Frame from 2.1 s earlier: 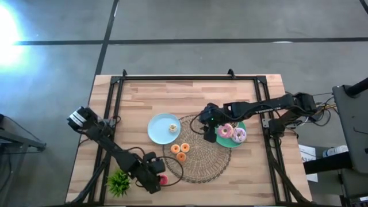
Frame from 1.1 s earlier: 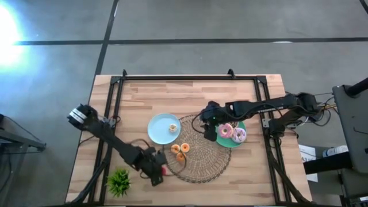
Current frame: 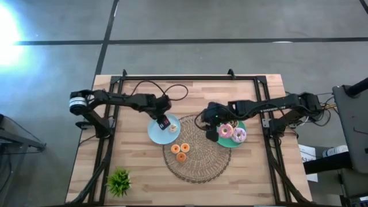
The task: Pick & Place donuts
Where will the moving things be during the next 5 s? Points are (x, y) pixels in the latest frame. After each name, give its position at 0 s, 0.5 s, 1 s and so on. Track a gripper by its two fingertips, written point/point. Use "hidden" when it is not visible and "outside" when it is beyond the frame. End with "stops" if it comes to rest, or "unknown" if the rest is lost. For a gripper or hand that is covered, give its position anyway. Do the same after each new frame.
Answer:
small blue donut: (185, 148) (185, 148) (185, 148) (185, 148) (185, 148) (185, 147) (184, 134) (181, 119) (178, 114) stops
robot's left gripper: (163, 117)/(165, 119) (164, 123)/(166, 128) (162, 143)/(164, 148) (163, 144)/(165, 148) (163, 143)/(165, 148) (163, 142)/(165, 147) (163, 140)/(166, 145) (172, 128)/(175, 133) (176, 119)/(180, 122) (176, 114)/(180, 117) (177, 112)/(181, 115)
robot's right gripper: (201, 128)/(202, 122) (196, 139)/(194, 133) (190, 151)/(187, 146) (188, 155)/(186, 150) (186, 155)/(184, 150) (187, 154)/(185, 149) (188, 145)/(188, 145) (181, 117)/(181, 117) (178, 112)/(178, 112) stops

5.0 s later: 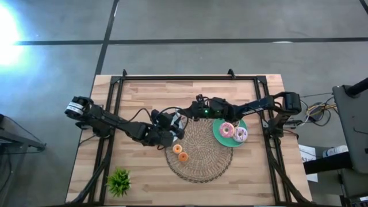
small blue donut: (177, 112) (177, 113) hidden hidden hidden hidden hidden hidden (159, 130) stops
robot's left gripper: (177, 112)/(181, 115) (178, 114)/(178, 114) (161, 126)/(161, 126) (157, 130)/(157, 130) (157, 127)/(157, 127) (157, 127)/(158, 131) (163, 132)/(165, 137) (155, 141)/(158, 145) (153, 136)/(155, 141) stops
robot's right gripper: (177, 112)/(177, 112) (178, 114)/(178, 115) (189, 115)/(191, 114) (199, 106)/(201, 104) (200, 107)/(202, 106) (200, 108)/(202, 106) (203, 127)/(204, 123) (198, 157)/(197, 151) (186, 161)/(186, 153) (182, 165)/(182, 157) (183, 163)/(182, 157)

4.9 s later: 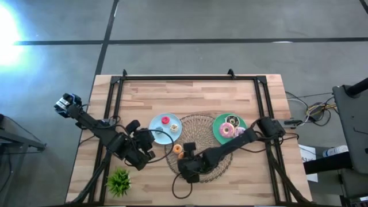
small red donut: (183, 157) (183, 156) (183, 138) (183, 121) (180, 116) (179, 113) (179, 110) (178, 109) (178, 110) (177, 110) hidden
robot's left gripper: (152, 134)/(155, 139) (152, 134)/(155, 138) (153, 131)/(155, 136) (159, 123)/(162, 128) (168, 123)/(171, 127) (172, 114)/(175, 118) (174, 112)/(177, 116) (177, 109)/(180, 114) (177, 108)/(180, 112) (177, 111)/(177, 111) (166, 127)/(166, 127)
robot's right gripper: (183, 164)/(182, 158) (183, 160)/(183, 156) (181, 148)/(181, 148) (186, 119)/(186, 119) (182, 117)/(182, 117) (181, 111)/(181, 111) (181, 109)/(181, 109) (181, 109)/(181, 109) (181, 109)/(181, 109) (181, 113)/(181, 115) (196, 114)/(199, 115)

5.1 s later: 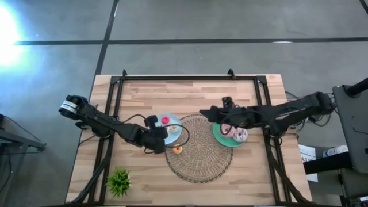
small yellow donut: (177, 149) (177, 149) (178, 149) (178, 149) (178, 149) (178, 149) hidden hidden hidden hidden (171, 128)
robot's left gripper: (166, 131)/(166, 131) (168, 137)/(168, 137) (172, 138)/(173, 140) (168, 136)/(169, 140) (160, 144)/(161, 149) (150, 140)/(151, 144) (147, 133)/(148, 137) (147, 131)/(149, 136) (147, 131)/(149, 135) (147, 130)/(149, 135) (147, 126)/(150, 131)
robot's right gripper: (200, 112)/(203, 113) (205, 110)/(209, 111) (205, 113)/(208, 113) (204, 117)/(208, 117) (196, 141)/(199, 140) (180, 150)/(183, 146) (178, 159)/(178, 154) (179, 154)/(179, 149) (179, 154)/(179, 150) (177, 153)/(177, 153) (171, 126)/(171, 126)

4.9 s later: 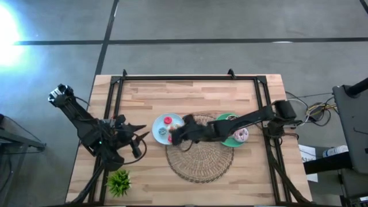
small yellow donut: (170, 131) (173, 118) (171, 118) (171, 118) (171, 118) (170, 118) (171, 119) (169, 118) (158, 125) hidden hidden
robot's left gripper: (146, 126)/(149, 131) (156, 127)/(159, 132) (164, 121)/(168, 125) (167, 120)/(171, 124) (170, 120)/(174, 124) (169, 118)/(173, 122) (170, 119)/(171, 120) (168, 119)/(168, 119) (156, 128)/(156, 128) (157, 123)/(157, 123) (159, 123)/(159, 123)
robot's right gripper: (170, 132)/(170, 132) (174, 117)/(174, 117) (171, 116)/(171, 116) (172, 117)/(172, 117) (171, 117)/(171, 117) (171, 117)/(171, 117) (171, 119)/(171, 120) (177, 121)/(178, 122) (195, 119)/(198, 119) (197, 120)/(201, 120) (198, 122)/(201, 121)

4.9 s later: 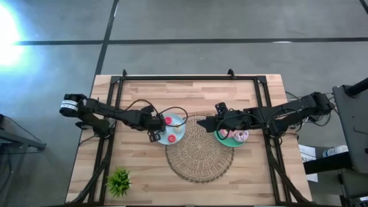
robot's left gripper: (158, 123)/(158, 123) (158, 125)/(158, 127) (163, 126)/(163, 130) (162, 131)/(163, 134) (168, 139)/(168, 142) (165, 135)/(163, 138) (157, 127)/(155, 129) (148, 127)/(146, 130) (148, 127)/(146, 130) (149, 128)/(147, 131) (144, 122)/(143, 126)
robot's right gripper: (198, 122)/(201, 121) (197, 122)/(201, 121) (197, 122)/(201, 122) (198, 125)/(201, 124) (217, 115)/(220, 111) (225, 125)/(226, 119) (237, 123)/(235, 117) (245, 122)/(243, 116) (241, 123)/(241, 117) stops

